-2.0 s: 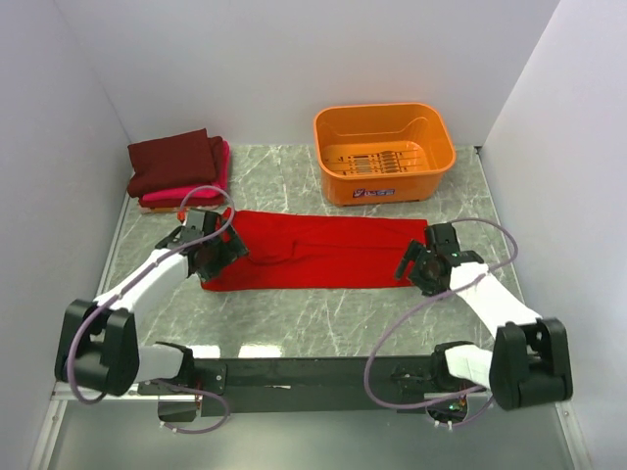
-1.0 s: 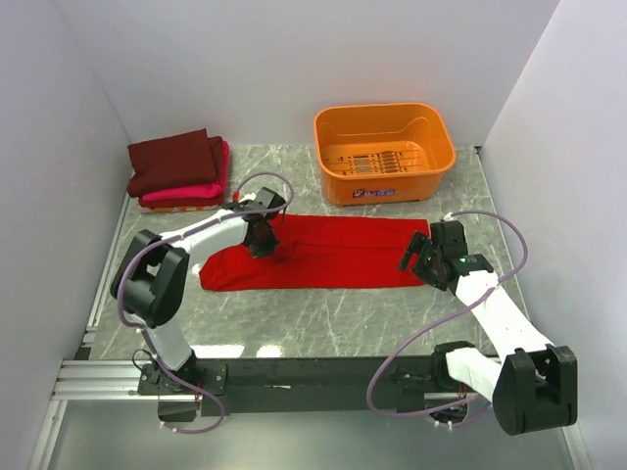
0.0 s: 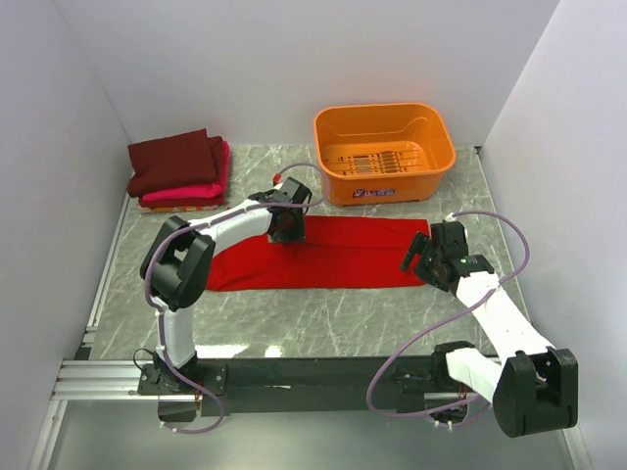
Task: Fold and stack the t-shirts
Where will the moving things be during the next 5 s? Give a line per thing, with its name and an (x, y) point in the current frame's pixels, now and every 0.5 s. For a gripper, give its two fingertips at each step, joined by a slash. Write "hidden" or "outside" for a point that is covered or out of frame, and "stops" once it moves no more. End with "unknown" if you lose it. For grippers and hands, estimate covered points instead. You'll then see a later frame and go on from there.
red t-shirt: (317, 252) (317, 252) (318, 248) (317, 258) (304, 255) (296, 246) (297, 240) stops
robot's left gripper: (282, 241)/(299, 240) (263, 242)/(294, 237) (245, 242)/(274, 232) (259, 212)/(286, 204) (268, 186)/(294, 180) (280, 171)/(303, 166) (286, 169)/(308, 166) (269, 131)/(296, 125) (263, 267)/(291, 257) (266, 324)/(283, 316) (278, 330)/(283, 328)
robot's right gripper: (402, 267)/(428, 280) (390, 244)/(415, 254) (376, 238)/(400, 247) (359, 273)/(382, 279) (299, 322)/(322, 319) (276, 339)/(297, 331) (269, 321)/(291, 311) (302, 286)/(327, 282) (344, 292)/(368, 293) (343, 303)/(364, 304) (346, 312)/(364, 313)

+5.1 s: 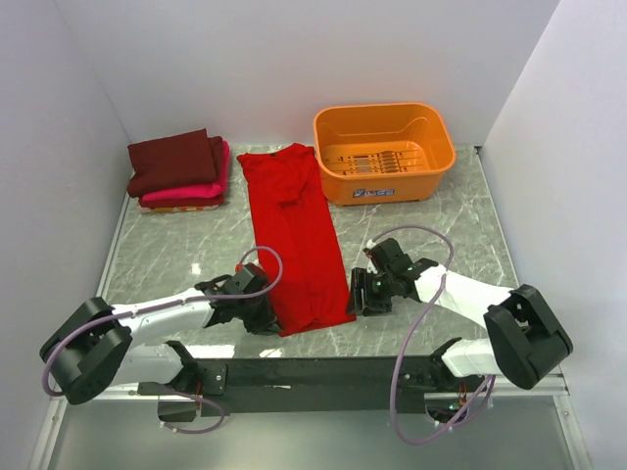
red t-shirt: (297, 240) (296, 241) (293, 243) (290, 226) (289, 218) stops
robot's left gripper: (280, 330)/(282, 329) (278, 335)/(278, 335) (274, 335)/(274, 335) (271, 287)/(271, 287) (266, 240)/(266, 240) (267, 229)/(267, 229) (259, 226)/(260, 225) (242, 230)/(268, 213) (244, 274)/(268, 259) (256, 272)/(267, 265) (265, 266)/(265, 266)
robot's right gripper: (346, 312)/(362, 314) (347, 326)/(347, 326) (344, 322)/(344, 322) (327, 261)/(327, 261) (319, 225)/(319, 225) (321, 217)/(321, 217) (317, 214)/(317, 214) (305, 222)/(322, 224) (318, 250)/(336, 251) (328, 252)/(345, 254) (333, 259)/(333, 259)

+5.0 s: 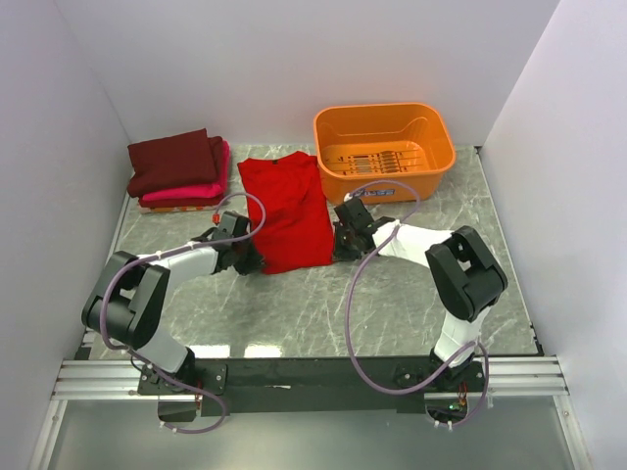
red t-shirt: (288, 212) (291, 253) (293, 264) (290, 256) (288, 249) (286, 245) stops
robot's left gripper: (265, 266)/(265, 266) (269, 319)/(269, 319) (276, 317)/(276, 317) (259, 282)/(259, 282) (245, 246)/(245, 246) (241, 226)/(241, 226) (239, 225)/(241, 224) (223, 235)/(249, 216) (224, 265)/(250, 247) (230, 263)/(253, 247) (252, 245)/(253, 244)
robot's right gripper: (333, 258)/(334, 259) (346, 305)/(346, 305) (353, 298)/(353, 298) (349, 253)/(349, 253) (335, 225)/(335, 225) (326, 209)/(326, 209) (316, 205)/(317, 205) (310, 206)/(325, 207) (296, 236)/(311, 235) (303, 249)/(319, 250) (310, 245)/(326, 246)

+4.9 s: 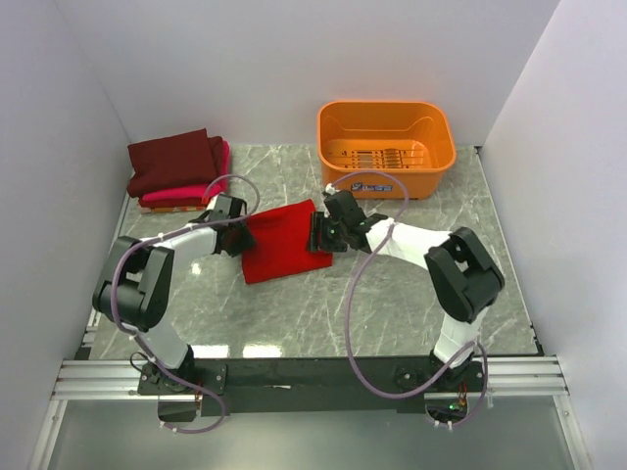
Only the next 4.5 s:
red t-shirt: (284, 242) (280, 239) (266, 229) (248, 208) (242, 189) (226, 160) (214, 153) (202, 155) (188, 153) (184, 155)
robot's left gripper: (245, 249)/(253, 245) (247, 239)/(247, 239) (235, 215)/(235, 215) (230, 174)/(230, 174) (228, 152)/(228, 152) (212, 123)/(212, 123) (198, 111)/(198, 111) (164, 127)/(164, 127) (143, 136)/(143, 136) (138, 150)/(143, 149)
robot's right gripper: (307, 248)/(323, 248) (345, 231)/(364, 234) (395, 232)/(422, 243) (404, 235)/(431, 248) (402, 233)/(429, 245) (401, 234)/(428, 246) (402, 235)/(429, 247) (405, 237)/(432, 249) (408, 242)/(435, 254) (408, 242)/(435, 254)

